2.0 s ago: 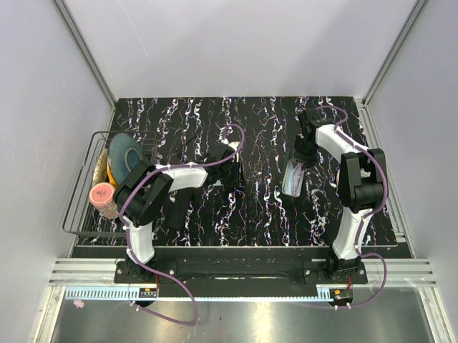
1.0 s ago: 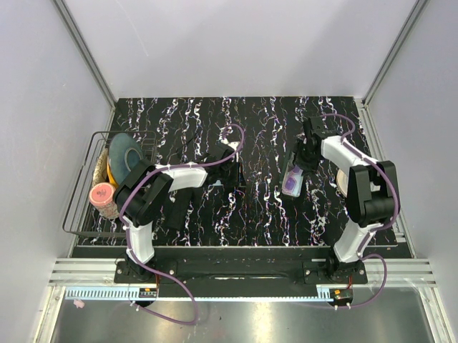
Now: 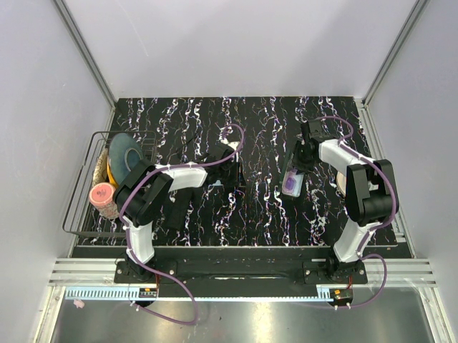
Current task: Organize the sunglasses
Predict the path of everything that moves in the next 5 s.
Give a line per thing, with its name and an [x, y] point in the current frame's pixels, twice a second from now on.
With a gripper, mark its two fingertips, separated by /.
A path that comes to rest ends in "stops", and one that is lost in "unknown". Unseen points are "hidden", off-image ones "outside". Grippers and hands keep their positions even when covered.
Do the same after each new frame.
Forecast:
right gripper: [292, 166]/[300, 172] [292, 169]/[300, 174] [291, 171]/[300, 175] [289, 171]/[299, 175] [289, 171]/[299, 175] [289, 170]/[299, 174] [289, 168]/[299, 173] [290, 173]/[298, 177] [292, 176]/[299, 181] [295, 176]/[300, 181] [298, 180]/[302, 184]

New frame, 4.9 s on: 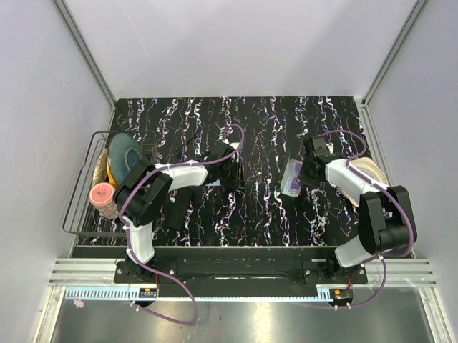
right gripper: [298, 179]/[302, 184] [296, 181]/[301, 186] [296, 180]/[300, 185] [302, 173]/[306, 178] [299, 165]/[304, 171] [296, 166]/[302, 172] [295, 168]/[301, 174] [297, 165]/[303, 170] [301, 164]/[306, 169] stops

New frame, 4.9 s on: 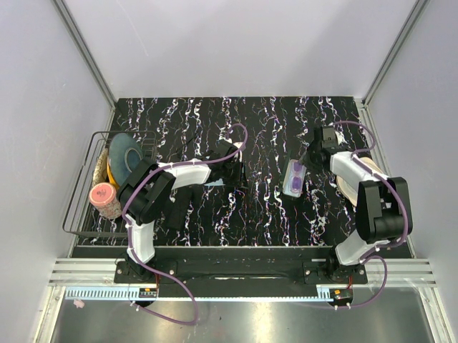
left gripper: [244, 189]/[248, 186] [244, 189]/[248, 186] [245, 189]/[248, 187] [245, 189]/[248, 187] [250, 189]/[253, 187] [255, 189]/[258, 187] [266, 189]/[269, 186] [270, 189]/[274, 186] [270, 188]/[274, 186] [267, 180]/[270, 177] [275, 172]/[278, 169]
right gripper: [301, 161]/[306, 166] [301, 174]/[305, 178] [300, 182]/[304, 186] [300, 184]/[304, 188] [302, 185]/[306, 189] [304, 186]/[308, 191] [303, 187]/[308, 191] [302, 186]/[307, 191] [306, 185]/[310, 190] [311, 181]/[314, 186] [306, 176]/[310, 181]

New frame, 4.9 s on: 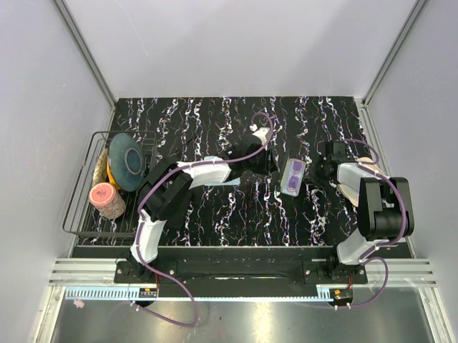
dark green glasses case: [291, 176] [291, 175] [290, 174] [289, 174] [289, 174] [289, 174] [289, 174] [291, 173] [301, 157] [312, 142] [315, 138]
left gripper: [274, 172]/[278, 169] [280, 173]/[283, 169] [285, 173]/[288, 169] [287, 175]/[290, 172] [281, 172]/[284, 169] [259, 165]/[266, 157] [229, 167]/[236, 154] [221, 167]/[227, 153] [216, 167]/[217, 148] [212, 167]/[207, 142] [200, 172]/[195, 145]
right gripper: [306, 177]/[310, 181] [305, 176]/[308, 180] [303, 176]/[307, 180] [304, 175]/[307, 179] [310, 168]/[314, 174] [294, 162]/[307, 171] [278, 171]/[302, 178] [278, 171]/[303, 176] [289, 155]/[313, 158] [300, 138]/[323, 141] [284, 131]/[303, 135]

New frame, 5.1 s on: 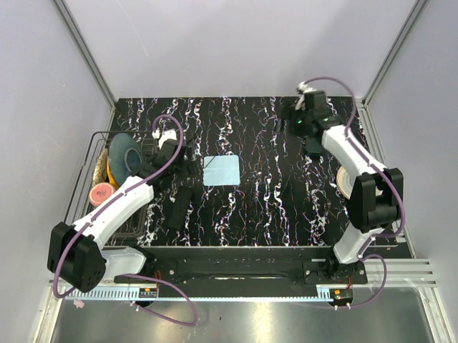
black glasses case: [180, 208] [180, 208] [199, 204] [246, 192] [261, 191] [262, 191] [262, 191] [263, 191] [263, 191] [262, 190] [264, 187]
left gripper: [195, 174]/[192, 146] [174, 199]/[194, 202] [193, 198]/[211, 202] [244, 183]/[258, 191] [265, 177]/[276, 191] [265, 178]/[275, 190] [244, 210]/[251, 190] [248, 219]/[256, 200] [248, 218]/[256, 201] [248, 214]/[254, 199] [245, 196]/[251, 187]
right gripper: [277, 129]/[294, 134] [263, 153]/[279, 157] [272, 154]/[286, 158] [298, 152]/[308, 159] [306, 153]/[314, 159] [305, 154]/[314, 159] [306, 150]/[316, 154] [314, 133]/[323, 139] [314, 131]/[324, 137] [308, 128]/[320, 136] [286, 158]/[298, 162]

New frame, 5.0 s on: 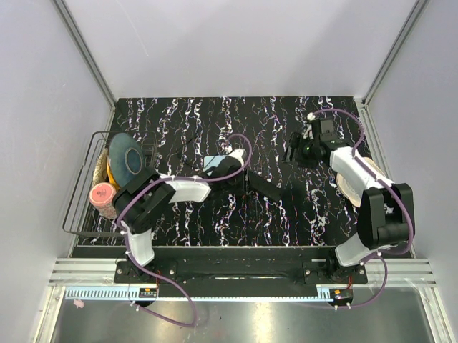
left gripper: [245, 194]/[250, 186] [245, 187]/[250, 183] [248, 188]/[254, 184] [250, 188]/[255, 184] [250, 186]/[255, 182] [251, 184]/[255, 179] [253, 180]/[256, 176] [254, 180]/[258, 176] [254, 181]/[258, 176] stops
right gripper: [284, 160]/[296, 164] [263, 180]/[275, 181] [259, 187]/[274, 187] [260, 189]/[277, 188] [260, 188]/[278, 186] [259, 188]/[277, 187] [258, 189]/[276, 187] [259, 190]/[276, 188] [261, 189]/[276, 187] [258, 190]/[272, 190] [254, 191]/[269, 192]

